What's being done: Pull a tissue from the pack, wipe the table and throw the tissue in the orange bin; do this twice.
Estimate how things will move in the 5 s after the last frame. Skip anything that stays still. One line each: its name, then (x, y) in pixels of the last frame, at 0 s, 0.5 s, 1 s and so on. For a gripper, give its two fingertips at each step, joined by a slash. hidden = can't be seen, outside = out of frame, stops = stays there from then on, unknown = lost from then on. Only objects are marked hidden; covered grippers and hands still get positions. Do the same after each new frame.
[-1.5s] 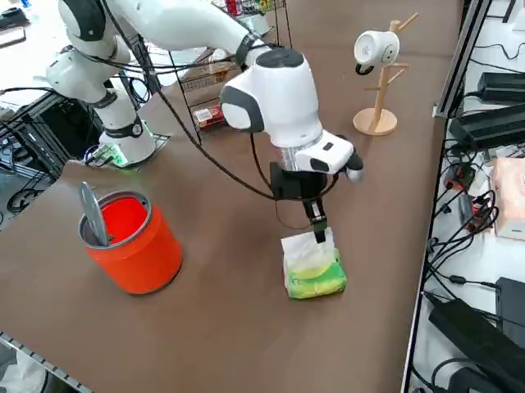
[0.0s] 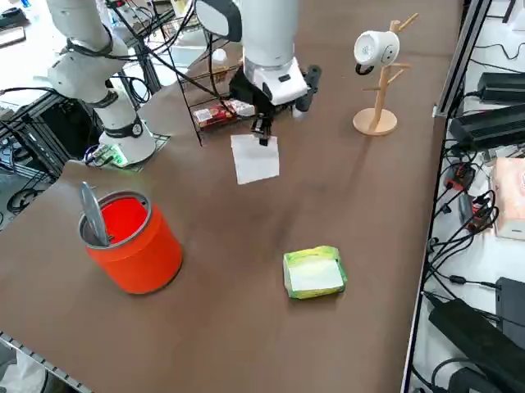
white tissue: (255, 158) (251, 145) (248, 132) (254, 131) (253, 135) (250, 141) (245, 146) (246, 148) (248, 148) stops
gripper: (265, 141)/(265, 140) (259, 128)/(259, 127) (258, 122)/(258, 122) (262, 124)/(262, 124) (259, 132)/(260, 132) (251, 135)/(252, 134) (247, 142)/(247, 142) (246, 150)/(246, 150) (249, 155)/(250, 155) (254, 152)/(255, 152) (257, 148)/(258, 148)

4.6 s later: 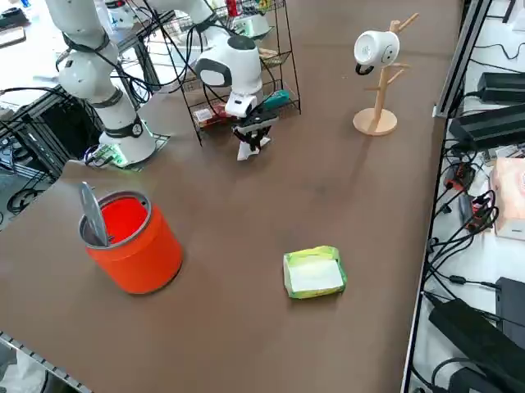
white tissue: (252, 148) (251, 148) (251, 148) (252, 148) (258, 145) (263, 142) (265, 136) (250, 124) (220, 124) (182, 135) (158, 157)
gripper: (255, 150)/(256, 150) (257, 148)/(258, 148) (256, 148)/(257, 148) (258, 149)/(258, 149) (266, 148)/(266, 148) (272, 141)/(272, 141) (270, 132)/(271, 131) (254, 117)/(254, 117) (223, 121)/(223, 120) (188, 132)/(188, 132) (148, 150)/(148, 150)

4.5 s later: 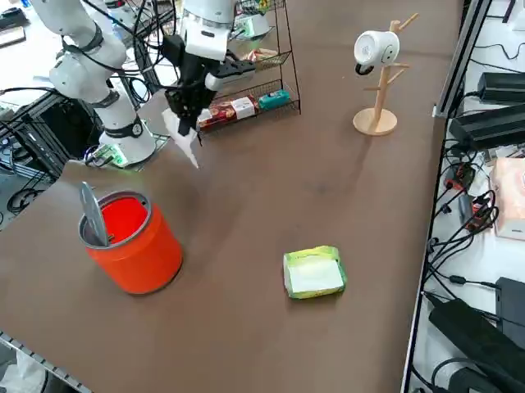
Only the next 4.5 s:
white tissue: (182, 135) (158, 157) (135, 178) (122, 195) (119, 208) hidden hidden hidden hidden hidden
gripper: (188, 132)/(188, 132) (148, 150)/(148, 150) (129, 174)/(129, 173) (121, 194)/(122, 193) (120, 207)/(123, 205) (113, 216)/(134, 198) (142, 201)/(167, 178) (210, 150)/(228, 125) (244, 85)/(259, 62) (248, 57)/(263, 36)

